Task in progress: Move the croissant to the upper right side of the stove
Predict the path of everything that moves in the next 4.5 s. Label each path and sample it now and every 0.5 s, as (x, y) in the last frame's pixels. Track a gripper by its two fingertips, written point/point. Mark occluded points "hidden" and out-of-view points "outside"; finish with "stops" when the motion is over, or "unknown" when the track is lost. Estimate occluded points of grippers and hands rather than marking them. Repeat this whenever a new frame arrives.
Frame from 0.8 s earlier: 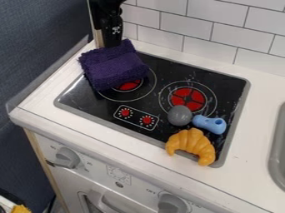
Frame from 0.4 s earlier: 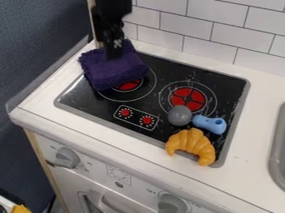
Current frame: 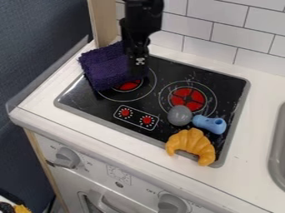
orange toy croissant: (191, 145) (191, 145) (191, 146) (191, 149) (195, 149) (190, 140) (193, 117) (219, 81) (226, 78) (228, 82)
black robot gripper: (138, 77)/(136, 66) (159, 120)/(164, 100) (174, 149)/(184, 124) (180, 158)/(189, 133) (188, 159)/(195, 139) (185, 152)/(190, 133) (188, 129)/(193, 113) (215, 91)/(217, 80) (222, 87)/(224, 77) (224, 91)/(226, 80)

